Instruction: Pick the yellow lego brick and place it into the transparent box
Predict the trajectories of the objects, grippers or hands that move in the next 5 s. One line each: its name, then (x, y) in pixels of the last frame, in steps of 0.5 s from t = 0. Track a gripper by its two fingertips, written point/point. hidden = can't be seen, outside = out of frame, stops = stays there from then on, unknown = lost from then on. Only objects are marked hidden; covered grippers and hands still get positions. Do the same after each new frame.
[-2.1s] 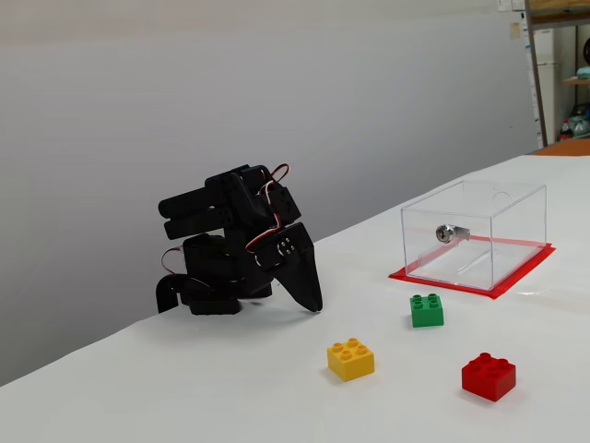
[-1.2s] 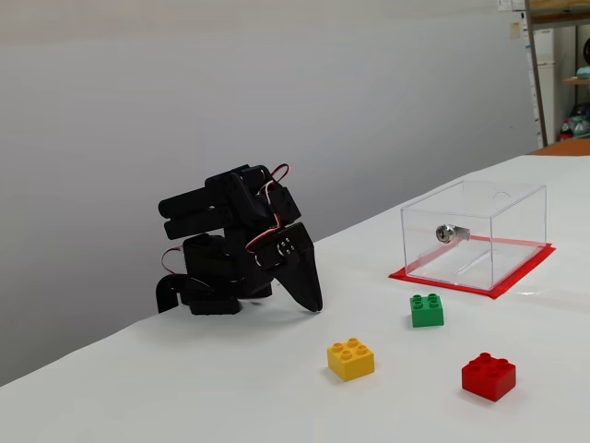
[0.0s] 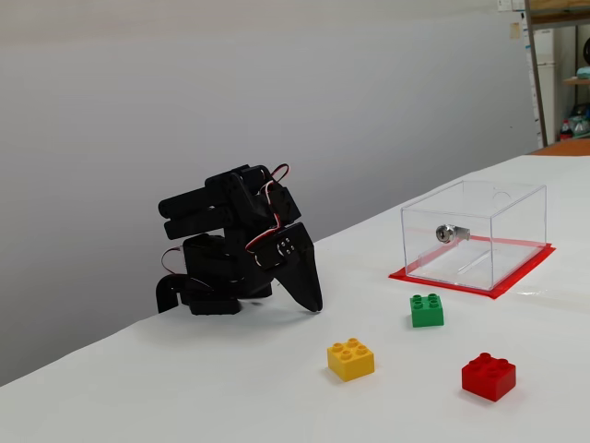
gripper: (318, 308)/(318, 308) (318, 308)/(318, 308) (348, 297)/(348, 297) (359, 283)/(359, 283) (329, 247)/(329, 247) (306, 223)/(306, 223) (282, 281)/(269, 284) (323, 289)/(307, 294) (325, 294)/(282, 307) (332, 312)/(284, 327) (357, 326)/(310, 343)

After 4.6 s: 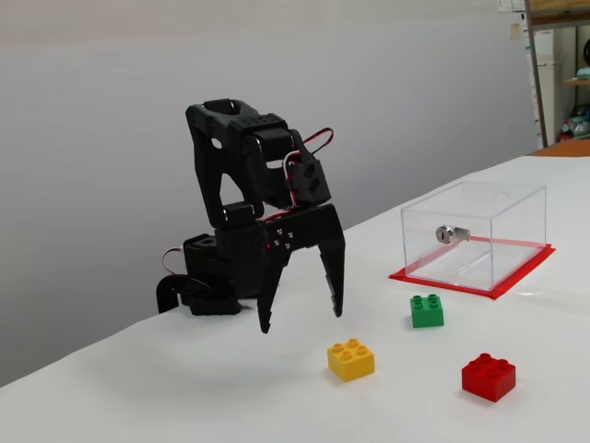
yellow lego brick: (350, 359) (350, 359) (350, 359) (352, 359) (357, 358) (362, 357) (372, 331) (386, 266) (405, 217) (427, 188) (447, 165)
gripper: (332, 318)/(285, 333) (362, 323)/(316, 340) (360, 345)/(315, 361) (367, 356)/(322, 373) (375, 356)/(331, 373) (376, 356)/(357, 364) (381, 344)/(364, 352) (393, 266)/(376, 273) (416, 197)/(405, 205) (433, 167)/(428, 174) (451, 164)/(452, 171)

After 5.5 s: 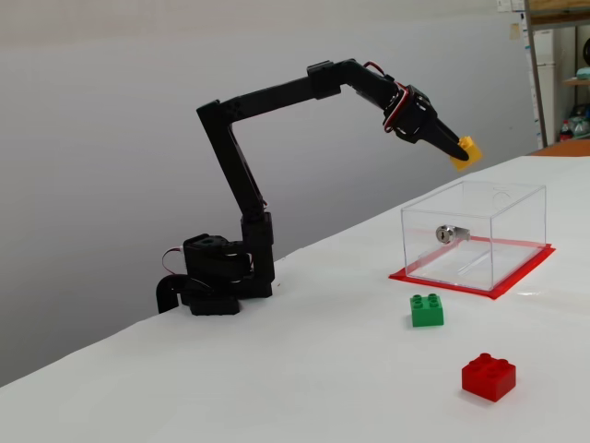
yellow lego brick: (466, 153) (468, 150) (466, 165) (483, 203) (508, 246) stops
gripper: (464, 148)/(467, 154) (464, 140)/(470, 145) (462, 167)/(466, 171) (462, 168)/(468, 176) (462, 168)/(468, 176) (460, 178)/(460, 178) (414, 181)/(414, 181) (353, 215)/(352, 215) (341, 259)/(340, 259) (337, 281)/(337, 282) (332, 298)/(332, 299)

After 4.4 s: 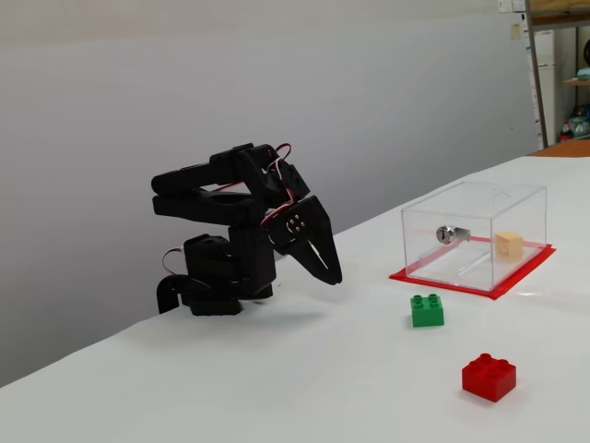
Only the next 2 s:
gripper: (337, 280)/(337, 280) (333, 299)/(333, 299) (328, 301)/(327, 301) stops

